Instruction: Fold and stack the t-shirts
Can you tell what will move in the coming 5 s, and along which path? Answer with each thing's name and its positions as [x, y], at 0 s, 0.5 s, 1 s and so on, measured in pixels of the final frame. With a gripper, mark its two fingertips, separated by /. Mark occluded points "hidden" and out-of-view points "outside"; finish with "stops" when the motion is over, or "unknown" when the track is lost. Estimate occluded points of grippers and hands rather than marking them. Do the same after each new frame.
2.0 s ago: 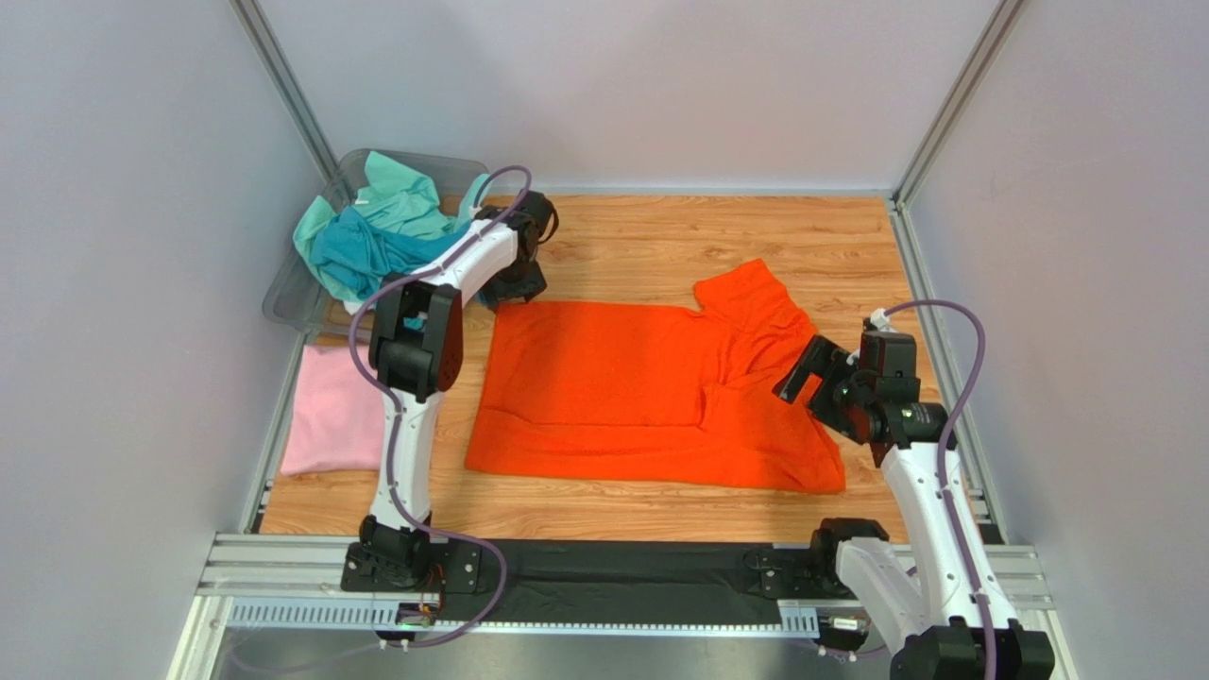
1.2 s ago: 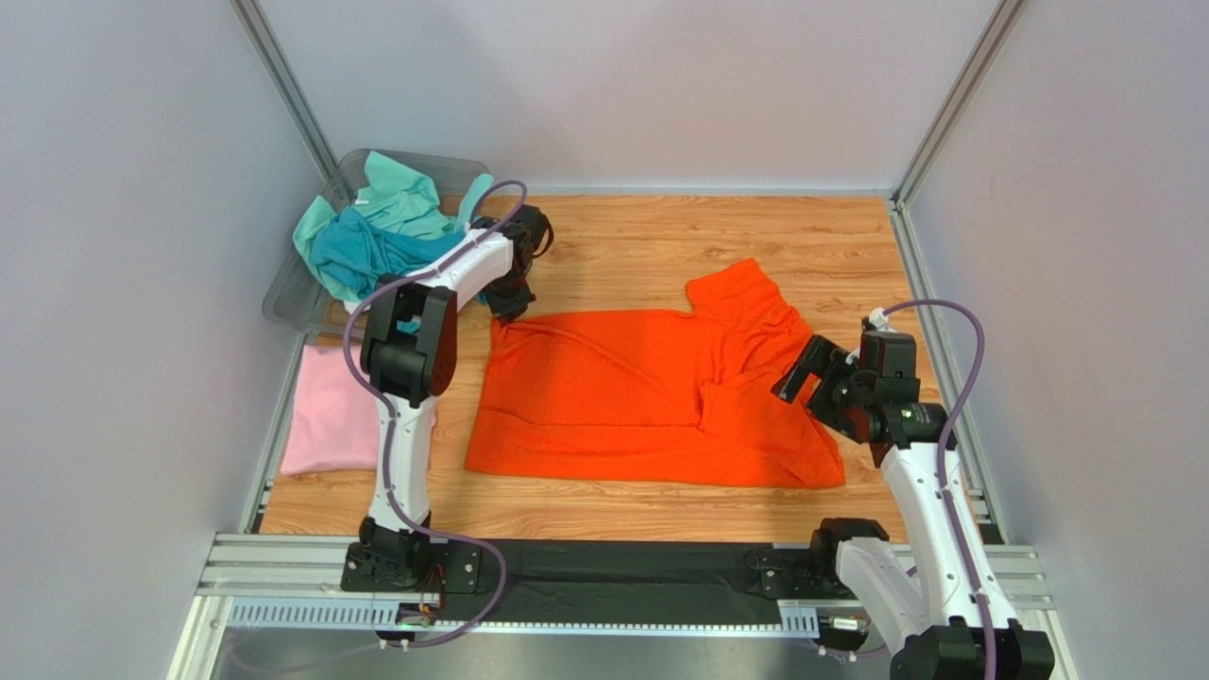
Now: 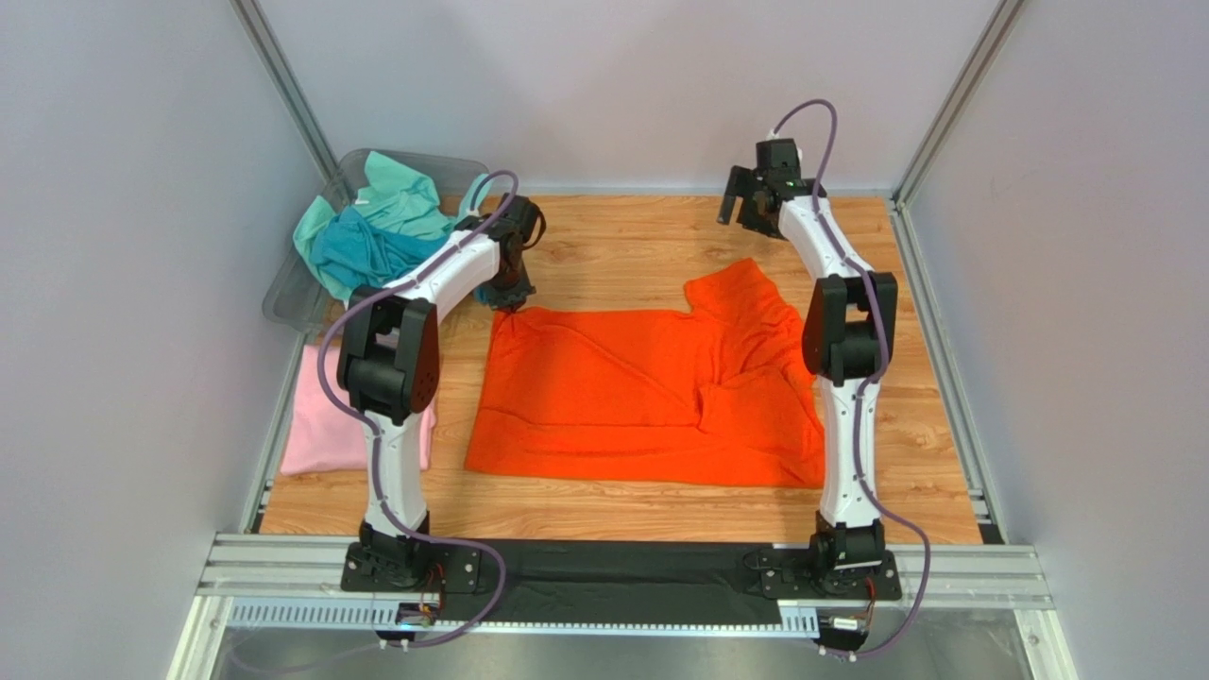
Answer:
orange t-shirt: [661, 393] [661, 393] [661, 395] [659, 396] [658, 414] stops
robot's left gripper: [511, 310]/[511, 310] [514, 310]/[514, 310] [515, 311]/[515, 311] [510, 322]/[510, 322] [504, 344]/[504, 344] [497, 365]/[497, 365] [483, 392]/[498, 387] [481, 379]/[530, 361] [494, 401]/[542, 388] [477, 409]/[525, 394] [467, 380]/[516, 364]
robot's right gripper: [730, 223]/[773, 234] [734, 260]/[759, 263] [754, 270]/[754, 270] [787, 291]/[787, 291] [804, 340]/[804, 340] [809, 380]/[809, 380] [796, 432]/[805, 436] [747, 387]/[795, 408] [713, 390]/[758, 406] [677, 434]/[722, 432] [692, 440]/[743, 432]

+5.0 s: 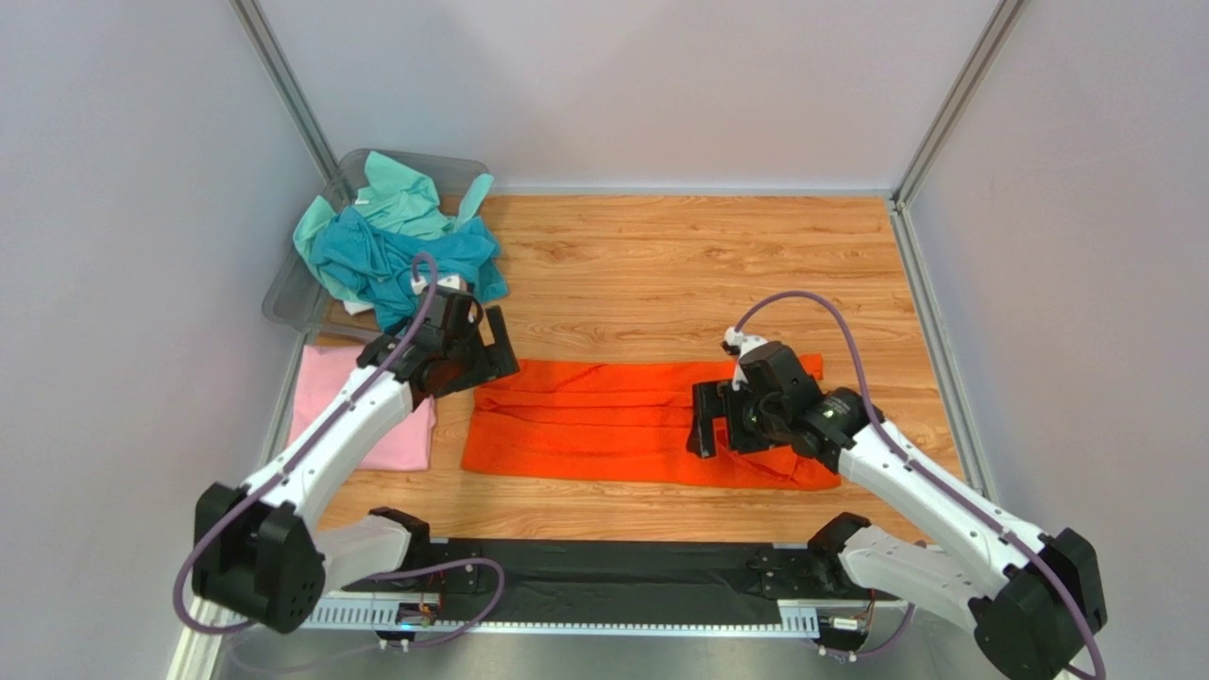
orange t-shirt: [652, 421] [652, 421] [652, 421] [652, 421] [650, 416] [643, 401] [645, 375] stops
robot's left gripper: [467, 382]/[516, 366] [465, 387]/[509, 370] [465, 395]/[510, 376] [508, 379]/[548, 362] [540, 400]/[580, 386] [561, 459]/[603, 452] [610, 454]/[657, 451] [617, 434]/[667, 439] [517, 482]/[570, 486] [539, 492]/[580, 496] [563, 499]/[568, 500]
robot's right gripper: [690, 445]/[740, 437] [678, 418]/[729, 413] [640, 441]/[687, 432] [687, 406]/[736, 415] [719, 417]/[761, 445] [716, 338]/[758, 354] [677, 278]/[716, 277] [664, 254]/[706, 242] [688, 325]/[741, 320] [668, 443]/[722, 436] [660, 487]/[713, 477]

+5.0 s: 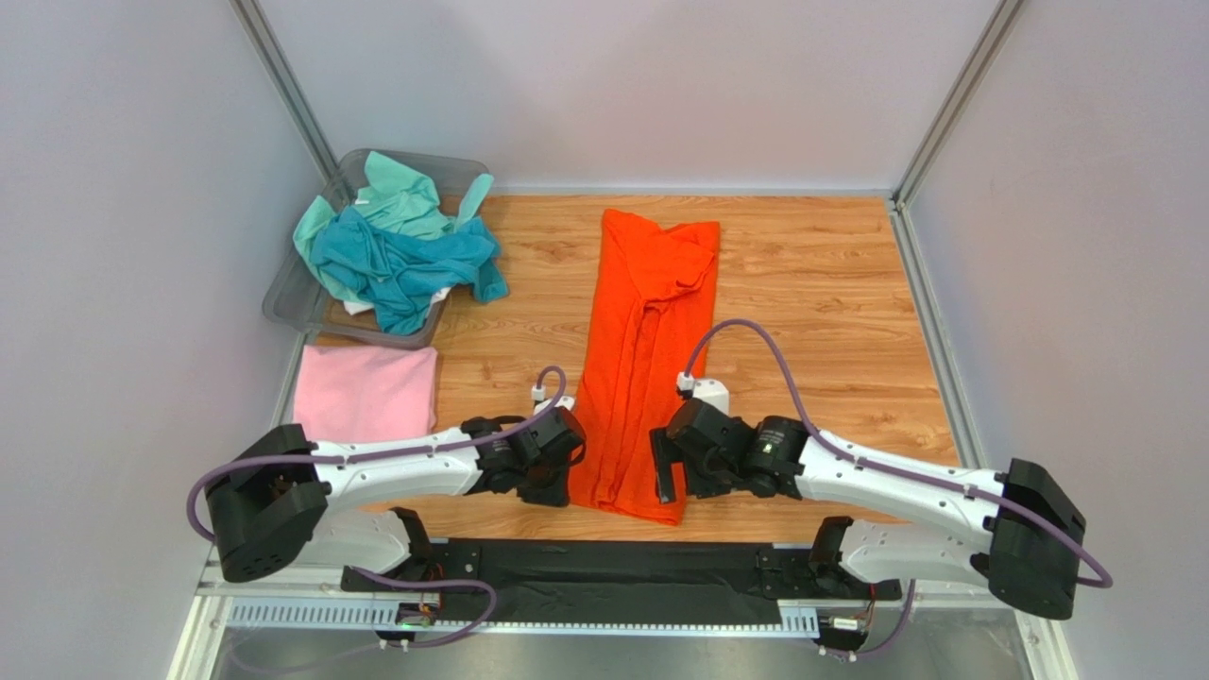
orange t-shirt: [642, 366] [642, 366] [642, 366] [642, 366] [633, 383] [629, 381] [632, 353] [633, 340] stops
robot's left gripper: [562, 500]/[567, 501] [557, 504]/[560, 504] [548, 497]/[568, 498] [567, 491]/[567, 491] [554, 528]/[554, 528] [552, 505]/[552, 505] [568, 414]/[568, 414] [581, 354]/[581, 354] [595, 336]/[595, 336] [595, 335]/[596, 335] [558, 327]/[605, 327]
robot's right gripper: [659, 490]/[712, 480] [656, 515]/[701, 505] [657, 518]/[694, 510] [662, 519]/[678, 516] [660, 539]/[663, 538] [667, 526]/[670, 526] [669, 426]/[671, 426] [673, 371]/[675, 371] [680, 359]/[682, 359] [681, 363]/[689, 363] [657, 344]/[706, 348]

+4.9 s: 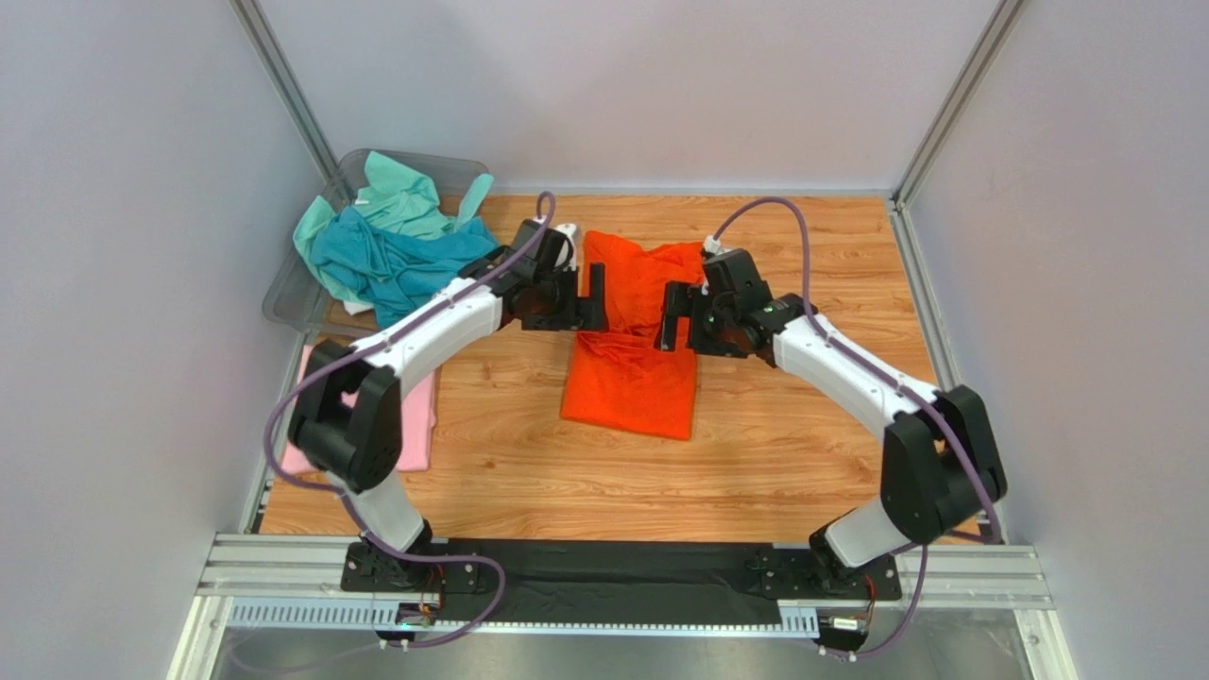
orange t-shirt: [635, 338] [635, 338] [635, 338] [635, 338] [635, 338] [635, 338] [635, 338] [635, 338] [634, 338] [630, 343] [622, 374]
robot's left gripper: [561, 328]/[607, 327] [495, 417]/[543, 409] [483, 465]/[529, 452] [485, 466]/[531, 454] [499, 445]/[544, 432] [549, 410]/[572, 404] [564, 418]/[573, 416] [569, 417]/[569, 417] [568, 416]/[568, 416] [558, 423]/[558, 423] [531, 416]/[531, 416]
robot's right gripper: [658, 344]/[707, 348] [599, 391]/[646, 384] [558, 357]/[603, 349] [567, 331]/[611, 323] [596, 318]/[646, 308] [670, 389]/[723, 385] [676, 399]/[728, 397] [670, 435]/[716, 429] [671, 437]/[690, 432] [672, 443]/[672, 443] [650, 478]/[650, 478]

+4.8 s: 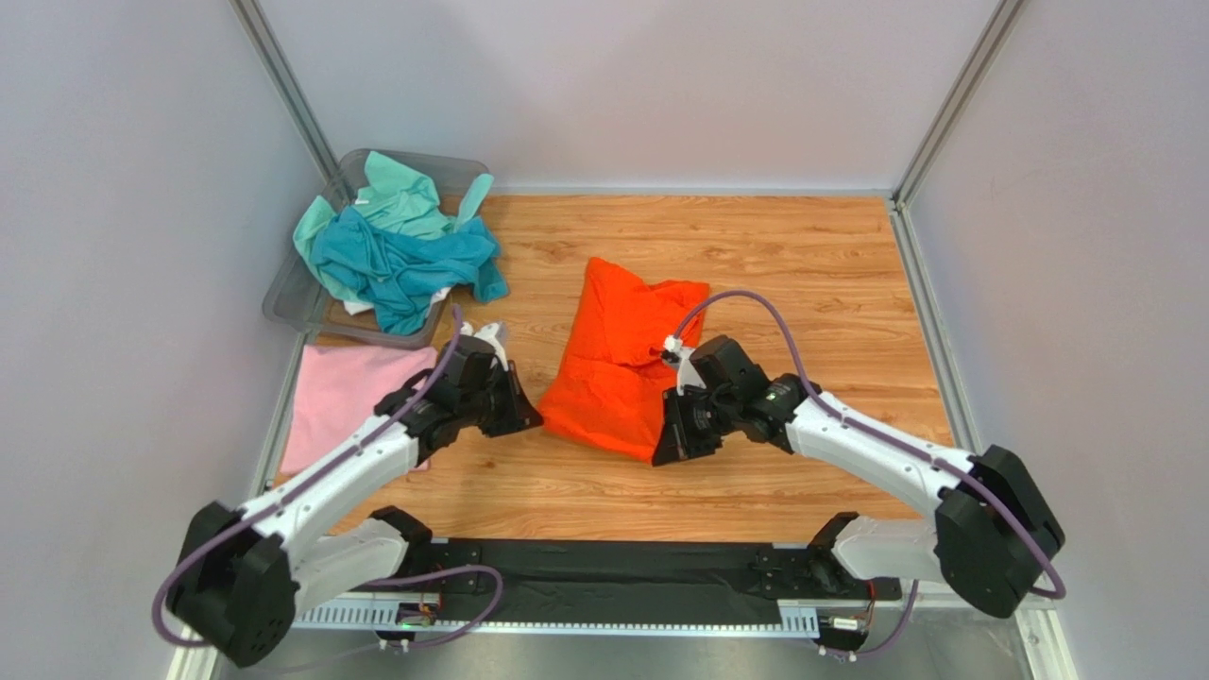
orange t-shirt: [625, 361] [614, 402] [612, 400] [615, 390] [618, 382] [619, 383] [620, 383] [620, 383] [628, 386] stops
robot's left gripper: [540, 420]/[540, 420] [519, 419]/[519, 419] [534, 371]/[534, 371] [568, 323]/[568, 323] [583, 309]/[583, 309] [580, 316]/[592, 314] [550, 322]/[598, 314] [568, 365]/[612, 359] [574, 380]/[616, 372] [570, 396]/[618, 391] [567, 346]/[612, 337]
robot's right gripper: [654, 461]/[654, 461] [649, 487]/[649, 487] [666, 430]/[666, 430] [687, 393]/[687, 393] [694, 372]/[694, 372] [693, 361]/[702, 368] [671, 342]/[706, 358] [636, 350]/[673, 363] [629, 342]/[668, 355] [634, 330]/[672, 337] [635, 351]/[669, 362]

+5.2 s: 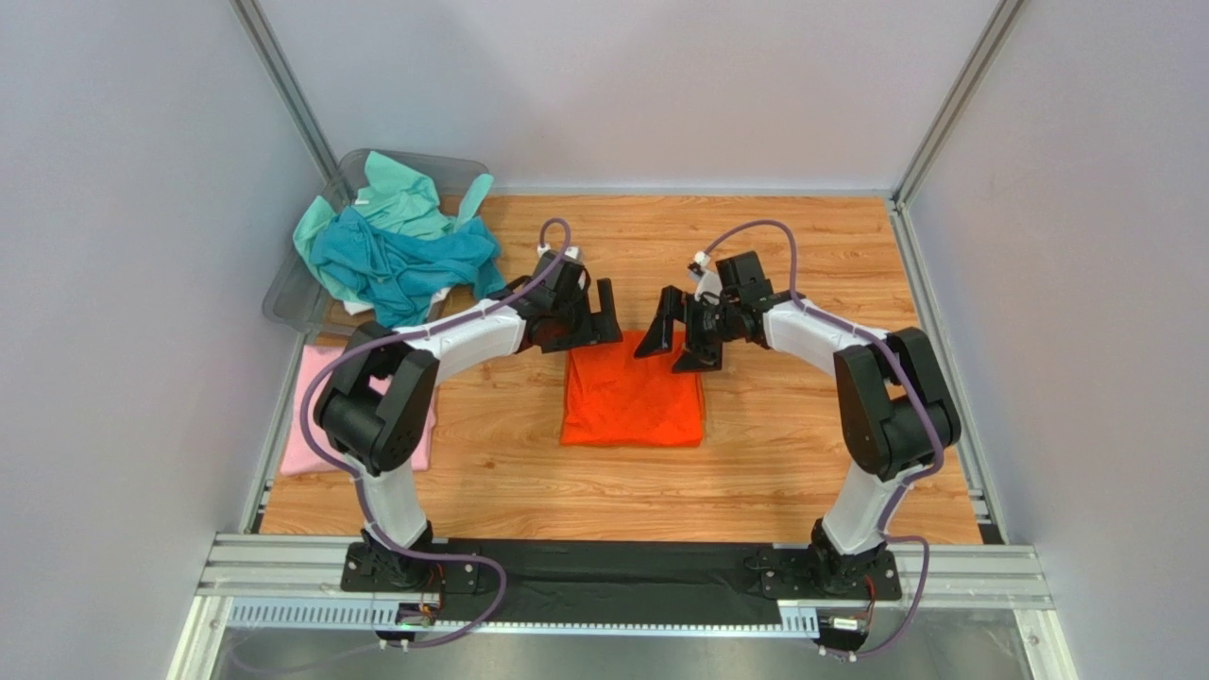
orange t-shirt: [633, 389] [629, 385] [629, 385] [629, 385] [629, 385] [629, 385] [629, 385] [626, 385] [622, 385] [616, 385] [608, 389]
robot's left gripper: [576, 344]/[621, 337] [577, 342]/[620, 333] [529, 313]/[579, 304] [463, 382]/[512, 371] [454, 406]/[502, 391] [453, 408]/[501, 392] [454, 409]/[502, 394] [498, 413]/[546, 402] [545, 386]/[588, 379] [567, 381]/[576, 380] [558, 380]/[558, 380]
robot's right gripper: [638, 352]/[672, 366] [644, 348]/[676, 365] [665, 321]/[706, 330] [702, 357]/[749, 368] [672, 380]/[715, 390] [664, 381]/[696, 387] [671, 382]/[695, 385] [664, 382]/[690, 385] [659, 381]/[682, 382] stops

